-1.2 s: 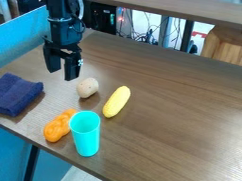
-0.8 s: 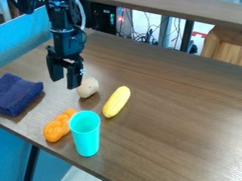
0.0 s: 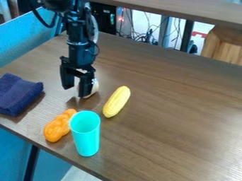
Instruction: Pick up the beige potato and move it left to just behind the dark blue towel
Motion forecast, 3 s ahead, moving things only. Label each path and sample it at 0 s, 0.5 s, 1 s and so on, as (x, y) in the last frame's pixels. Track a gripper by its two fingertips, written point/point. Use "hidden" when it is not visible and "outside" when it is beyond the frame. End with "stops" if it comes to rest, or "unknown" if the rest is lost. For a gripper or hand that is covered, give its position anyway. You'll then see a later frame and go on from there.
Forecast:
beige potato: (88, 88) (90, 86) (89, 83) (70, 73) (40, 60) (34, 66) (34, 67)
black robot gripper: (70, 87)/(84, 96) (75, 91)/(87, 97) (76, 92)/(85, 97) (58, 83)/(67, 86) (29, 70)/(38, 71) (22, 75)/(32, 76) (20, 76)/(34, 77)

